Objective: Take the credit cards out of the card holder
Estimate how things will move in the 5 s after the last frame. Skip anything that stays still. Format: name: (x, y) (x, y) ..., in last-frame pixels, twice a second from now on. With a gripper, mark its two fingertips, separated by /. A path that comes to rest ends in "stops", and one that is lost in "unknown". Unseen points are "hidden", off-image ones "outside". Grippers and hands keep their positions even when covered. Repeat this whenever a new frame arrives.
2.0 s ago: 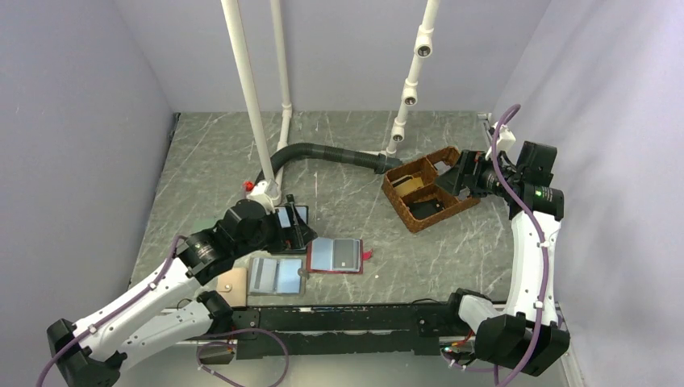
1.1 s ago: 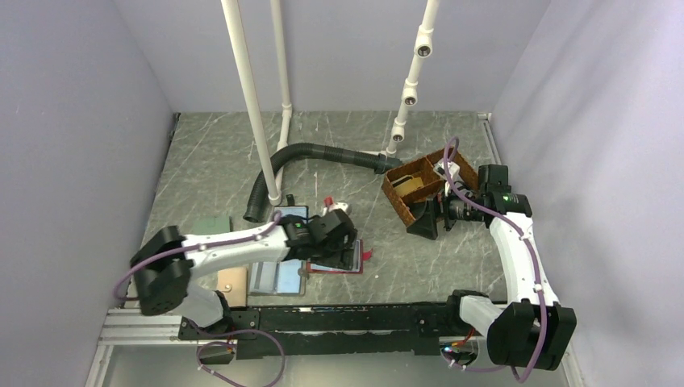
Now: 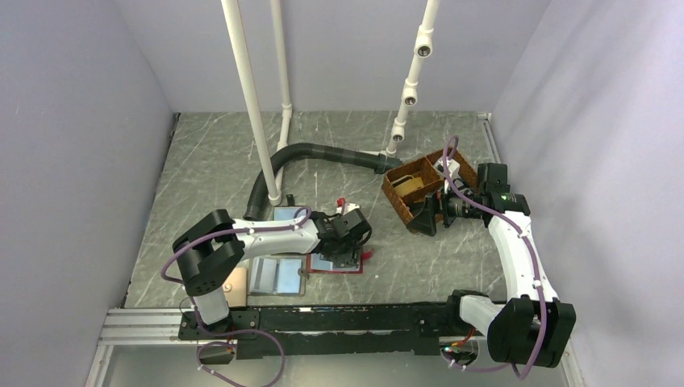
red card holder: (336, 255) (336, 255) (336, 255) (336, 255) (335, 256) (333, 259) (332, 261) (331, 264) (332, 266) (334, 269) (336, 269)
robot's left gripper: (336, 259)/(354, 262) (330, 260)/(335, 260) (330, 255)/(339, 253) (336, 255)/(358, 253) (335, 257)/(353, 256) (331, 259)/(346, 255) (330, 260)/(341, 254) (330, 262)/(339, 255) (332, 264)/(341, 257) stops
robot's right gripper: (407, 224)/(422, 210) (396, 228)/(406, 212) (373, 242)/(379, 229) (365, 240)/(372, 235) (365, 236)/(374, 232) (364, 238)/(373, 237) (358, 233)/(361, 234) (342, 242)/(346, 242) (338, 249)/(340, 248) (335, 251)/(336, 251) (329, 253)/(330, 253)

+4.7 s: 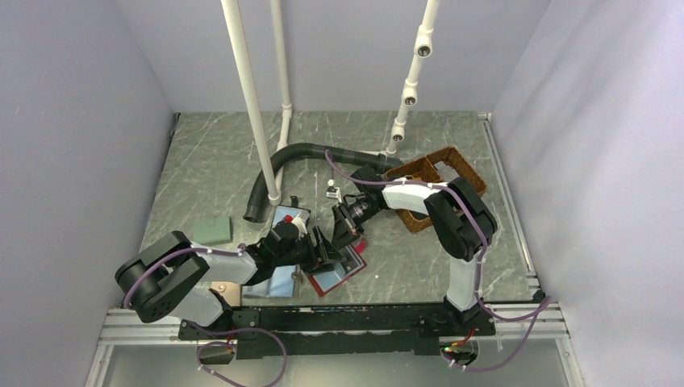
red card holder: (336, 269) (337, 269) (337, 269) (337, 268) (338, 267) (337, 262) (336, 263) (335, 262) (338, 255) stops
robot's left gripper: (334, 266)/(345, 258) (338, 263)/(343, 259) (324, 271)/(330, 267) (316, 273)/(324, 265) (318, 268)/(319, 267) (321, 258)/(321, 258) (317, 264)/(321, 263) (323, 258)/(323, 258) (332, 252)/(332, 252) (337, 253)/(337, 253) (340, 251)/(340, 251)
robot's right gripper: (330, 251)/(330, 251) (327, 253)/(329, 253) (327, 255)/(331, 255) (329, 257)/(333, 256) (330, 258)/(334, 257) (338, 246)/(340, 243) (340, 248)/(343, 245) (341, 251)/(343, 248) (343, 253)/(343, 250) (345, 247)/(346, 243) (345, 246)/(345, 244)

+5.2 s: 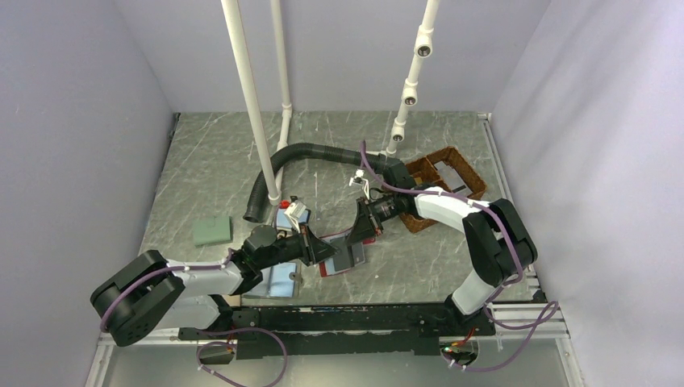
red card holder: (342, 252) (334, 254) (323, 264) (327, 267) (331, 257) (333, 238) (337, 226) (338, 227) (333, 240) (330, 246) (330, 247)
black credit card: (344, 253) (343, 252) (357, 239) (391, 214) (430, 185) (438, 178) (436, 188) (427, 203) (425, 208) hidden (425, 208)
black credit card with chip: hidden hidden (333, 258) (337, 261) (341, 253) (345, 238) (348, 226) (349, 228) (344, 239) (341, 244) (341, 245)
robot's left gripper: (340, 250)/(340, 250) (333, 249)/(333, 249) (326, 254)/(326, 254) (325, 256)/(325, 256) (332, 248)/(332, 248) (341, 222)/(341, 222) (339, 214)/(339, 214) (340, 215)/(340, 215) (327, 230)/(327, 230) (315, 243)/(320, 242) (299, 236)/(316, 229)
robot's right gripper: (346, 244)/(346, 244) (347, 243)/(347, 243) (362, 231)/(362, 231) (399, 204)/(399, 204) (442, 178)/(442, 178) (447, 170)/(447, 170) (443, 183)/(443, 183) (431, 196)/(437, 198) (426, 193)/(435, 185) (380, 233)/(383, 224) (358, 235)/(359, 233)

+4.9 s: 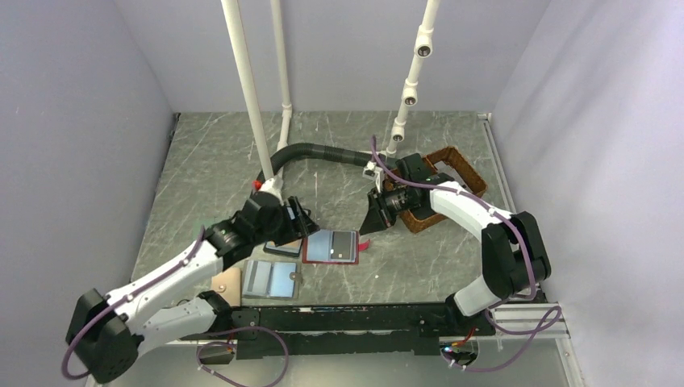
robot's left gripper: (301, 233)/(318, 227) (305, 243)/(320, 237) (312, 246)/(327, 241) (321, 246)/(333, 243) (324, 247)/(336, 244) (324, 246)/(335, 241) (327, 247)/(337, 243) (330, 248)/(337, 243) (331, 247)/(331, 247) (325, 250)/(325, 250) (316, 251)/(316, 251)
robot's right gripper: (359, 233)/(361, 231) (357, 237)/(358, 235) (354, 242)/(356, 241) (352, 240)/(353, 239) (347, 244)/(348, 244) (347, 244)/(348, 244) (352, 246)/(352, 246) (349, 247)/(349, 247) stops

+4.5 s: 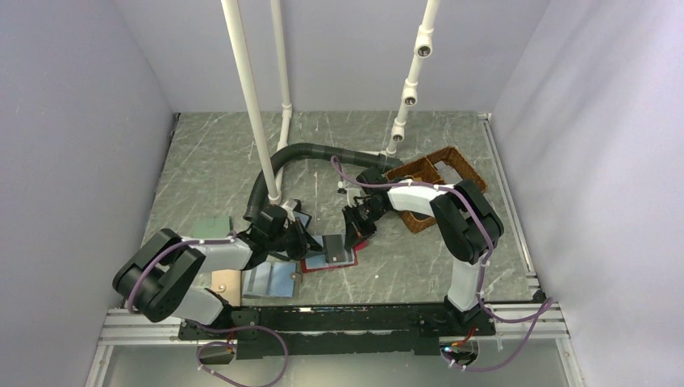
black credit card with chip: (333, 248) (329, 245) (324, 242) (323, 237) (331, 227) (338, 216) (366, 212) (418, 198) (429, 196) (425, 207) (424, 207)
robot's left gripper: (325, 250)/(325, 250) (315, 251)/(315, 251) (309, 249)/(309, 249) (318, 237)/(318, 237) (327, 224)/(327, 224) (328, 220)/(329, 220) (305, 222)/(320, 219) (298, 233)/(315, 227) (298, 235)/(315, 228) (298, 235)/(316, 228) (305, 236)/(321, 230)
robot's right gripper: (346, 248)/(346, 248) (346, 248)/(347, 248) (343, 247)/(348, 240) (348, 218)/(350, 211) (344, 223)/(344, 219) (343, 220)/(343, 220) (370, 214)/(370, 214) (420, 202)/(420, 202) (430, 199)/(430, 199) (430, 199)/(434, 200) (431, 199)/(442, 198)

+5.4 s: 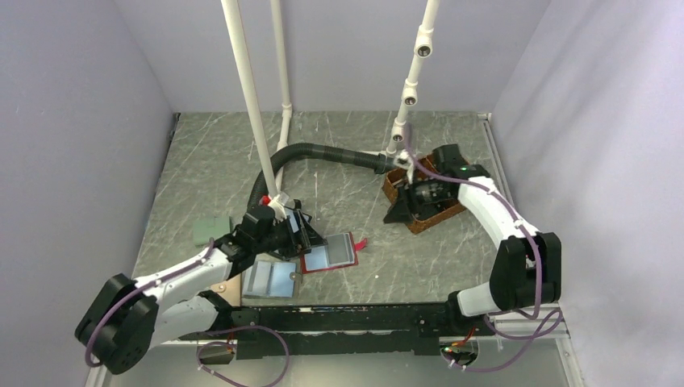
dark grey credit card: (339, 249) (339, 249) (339, 249) (339, 249) (339, 249) (338, 249) hidden hidden hidden hidden (315, 263)
robot's left gripper: (311, 249)/(326, 241) (319, 256)/(328, 251) (324, 256)/(327, 254) (325, 256)/(327, 255) (327, 256)/(328, 255) (328, 256)/(330, 255) (324, 261)/(332, 255) (313, 247)/(324, 234) (307, 254)/(317, 239) (306, 259)/(315, 244) (309, 256)/(311, 252)
robot's right gripper: (384, 220)/(388, 212) (350, 248)/(354, 246) (343, 251)/(349, 250) (341, 250)/(346, 249) (339, 248)/(345, 247) (332, 250)/(335, 250) (330, 251)/(332, 251) (325, 257)/(327, 256) (323, 260)/(326, 259) (319, 264)/(322, 263) (322, 266)/(326, 264)

